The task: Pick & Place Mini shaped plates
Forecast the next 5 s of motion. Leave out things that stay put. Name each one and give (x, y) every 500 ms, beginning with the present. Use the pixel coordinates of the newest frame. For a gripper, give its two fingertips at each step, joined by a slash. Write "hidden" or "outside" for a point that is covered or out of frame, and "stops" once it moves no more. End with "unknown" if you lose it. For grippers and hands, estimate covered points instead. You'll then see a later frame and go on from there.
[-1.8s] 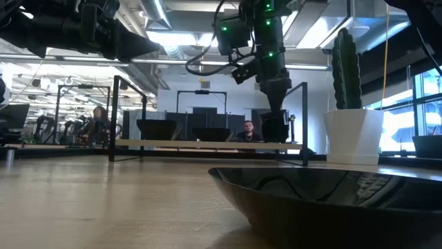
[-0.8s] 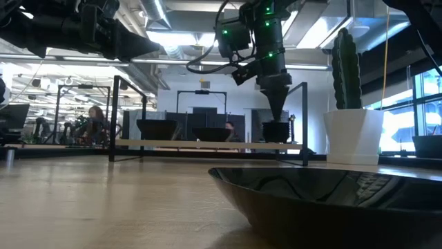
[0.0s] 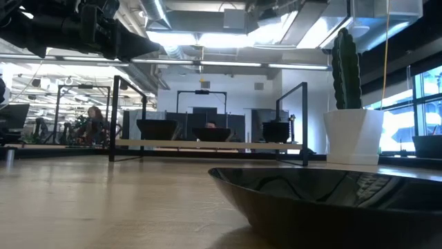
black rounded mini plate: (342, 209) (342, 209) (342, 209) (342, 209) (342, 209) (342, 209) (342, 209) (342, 209) (342, 209) (326, 157) (310, 105)
robot's left gripper: (160, 47)/(159, 47) (160, 47)/(159, 47) (159, 53)/(158, 53) (158, 52)/(158, 52) (157, 81)/(156, 80) (312, 79)/(303, 71) (285, 129)/(274, 116) (276, 140)/(268, 125) (292, 134)/(289, 118) (282, 191)/(277, 185) (278, 167)/(278, 167)
robot's right gripper: (255, 19)/(254, 19) (360, 11)/(359, 12) outside (389, 12)/(388, 12) (379, 30)/(378, 31) (386, 27)/(382, 29) (397, 27)/(392, 29) stops

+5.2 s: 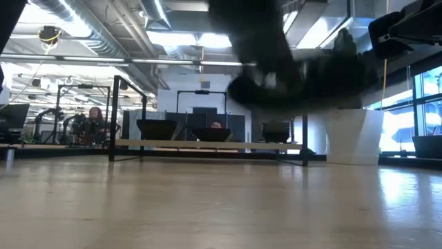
black rounded mini plate: (304, 84) (266, 95) (228, 105) (217, 118) (216, 126) (216, 129) stops
robot's left gripper: (286, 80)/(286, 79) (232, 60)/(232, 60) (215, 97)/(215, 97) (210, 115)/(210, 115) (204, 121)/(205, 120) (202, 118)/(208, 118) (211, 102)/(217, 103) (207, 89)/(211, 91) (217, 118)/(217, 118) (212, 129)/(212, 129) (210, 127)/(210, 127)

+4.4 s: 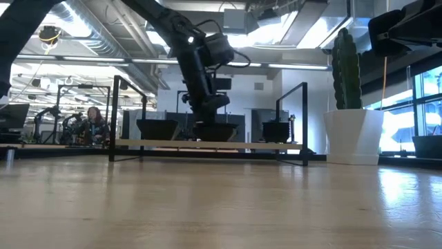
robot's left gripper: (212, 130)/(212, 130) (211, 129)/(211, 129) (226, 107)/(226, 107) (230, 131)/(230, 131) (233, 130)/(233, 130) outside outside (136, 44)/(136, 44) (135, 60)/(134, 60) (134, 67)/(134, 67) (134, 64)/(134, 63)
robot's right gripper: (396, 30)/(392, 31) (396, 30)/(392, 31) (397, 32)/(392, 33) (396, 32)/(391, 34) (396, 33)/(392, 34) (398, 37)/(393, 38) (392, 42)/(388, 43) (414, 34)/(408, 36) (404, 56)/(403, 56) outside outside

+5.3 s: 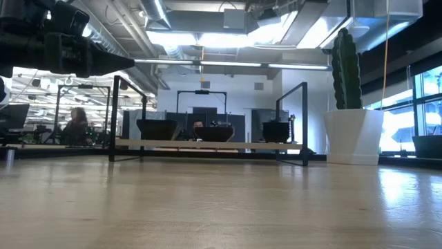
black square mini plate: hidden hidden hidden hidden hidden hidden hidden (376, 120) (287, 95) (277, 98) (267, 101)
robot's right gripper: outside outside outside outside outside outside outside (439, 90)/(439, 90) (268, 88)/(268, 88) (258, 82)/(258, 82) (266, 96)/(266, 96)

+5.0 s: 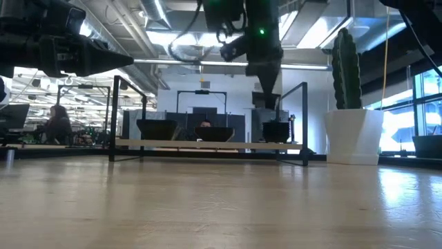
black square mini plate: (267, 101) (270, 109) (274, 117) (275, 119) (275, 119) (274, 118) (272, 115) (271, 111) (276, 119) stops
robot's right gripper: (266, 96)/(266, 96) (279, 110)/(279, 110) (275, 116)/(275, 116) (278, 117)/(277, 115) (279, 118)/(278, 114) (277, 116)/(277, 115) (275, 110)/(275, 110) (275, 107)/(275, 107) (278, 113)/(278, 112) stops

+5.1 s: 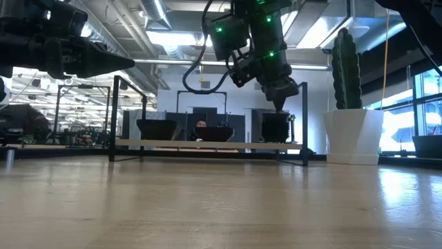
robot's left gripper: (134, 64)/(134, 64) (134, 64)/(134, 64) (134, 65)/(134, 65) (134, 68)/(134, 68) (134, 68)/(134, 68) (134, 68)/(134, 68) (136, 65)/(136, 65) (124, 44)/(124, 44) (116, 35)/(116, 35) (119, 47)/(119, 47) (112, 50)/(112, 50)
robot's right gripper: (278, 110)/(278, 110) (278, 107)/(277, 105) (273, 92)/(270, 89) (278, 115)/(274, 112) (279, 122)/(275, 118) (262, 103)/(259, 100) outside outside (333, 21)/(333, 21) (347, 26)/(347, 26) (353, 39)/(353, 39)

